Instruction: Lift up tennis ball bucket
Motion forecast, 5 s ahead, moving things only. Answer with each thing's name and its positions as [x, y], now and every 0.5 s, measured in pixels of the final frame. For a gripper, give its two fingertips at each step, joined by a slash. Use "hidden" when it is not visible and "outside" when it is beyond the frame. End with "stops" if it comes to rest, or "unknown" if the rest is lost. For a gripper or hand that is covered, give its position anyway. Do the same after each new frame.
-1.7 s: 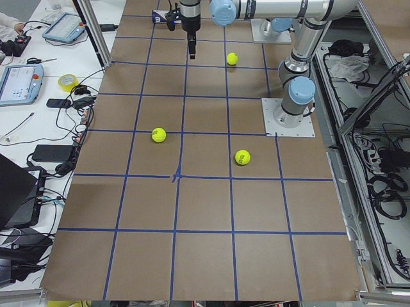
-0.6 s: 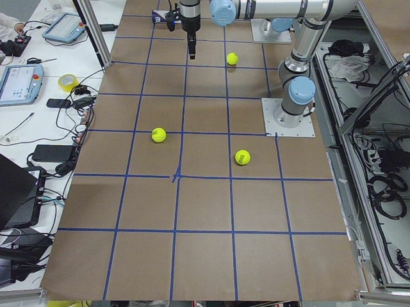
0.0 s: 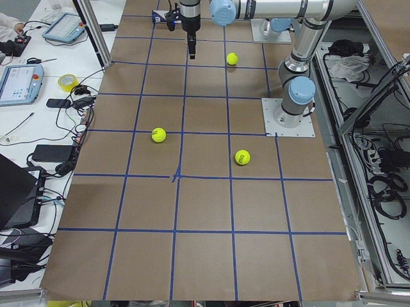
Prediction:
white and blue tennis ball can: [168, 17] [168, 17] [168, 17] [168, 17] [168, 17] [168, 17] [168, 17] [167, 16] [166, 20] [166, 32] [166, 43]
robot's right gripper: outside outside [173, 3]/outside [169, 13]/[171, 4] [169, 19]/[170, 10] [169, 22]/[170, 14] [169, 25]/[170, 17] [169, 24]/[170, 19] [166, 25]/[166, 20] [166, 37]/[163, 32] [171, 52]/[164, 47]

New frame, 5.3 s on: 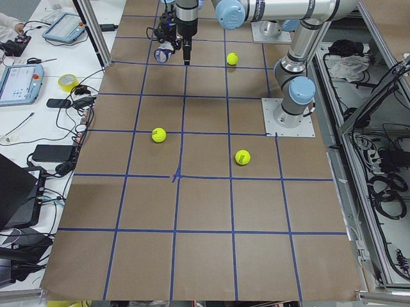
white and blue tennis ball can: [166, 50] [170, 64] [170, 71] [168, 74] [167, 74] stops
robot's left gripper: [187, 65]/[187, 51] [187, 66]/[187, 52] [188, 66]/[188, 52] [188, 66]/[188, 52] [188, 66]/[188, 51] [187, 64]/[187, 49] [184, 66]/[185, 51] [177, 69]/[177, 53] [168, 75]/[169, 58] [163, 82]/[163, 65] [163, 88]/[162, 71]
robot's right gripper: [174, 56]/[164, 52] [175, 68]/[164, 66] [173, 75]/[162, 74] [172, 78]/[161, 77] [172, 77]/[158, 76] [171, 68]/[156, 66] [167, 44]/[152, 40] [168, 20]/[155, 12] [181, 8]/outside outside outside

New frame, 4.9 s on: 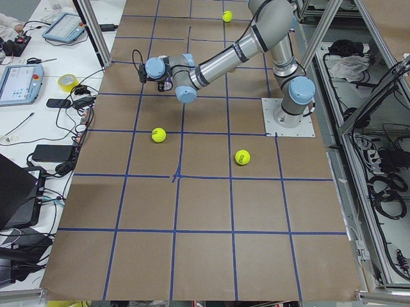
white and blue tennis ball can: [165, 73] [165, 73] [165, 73] [164, 72] [160, 69] [156, 65] [157, 65] [161, 67] [164, 70] stops
robot's left gripper: [162, 87]/[162, 70] [165, 89]/[163, 73] [167, 87]/[164, 71] [168, 85]/[166, 74] [165, 77]/[165, 77] [155, 62]/[155, 62] [156, 56]/[156, 56] [159, 58]/[159, 58] [165, 59]/[165, 59] [167, 60]/[168, 56] [164, 52]/[167, 40]

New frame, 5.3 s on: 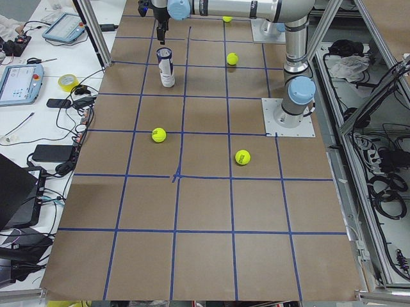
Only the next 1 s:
robot's left gripper: [163, 45]/[166, 32] [170, 50]/[172, 36] [183, 59]/[184, 45]

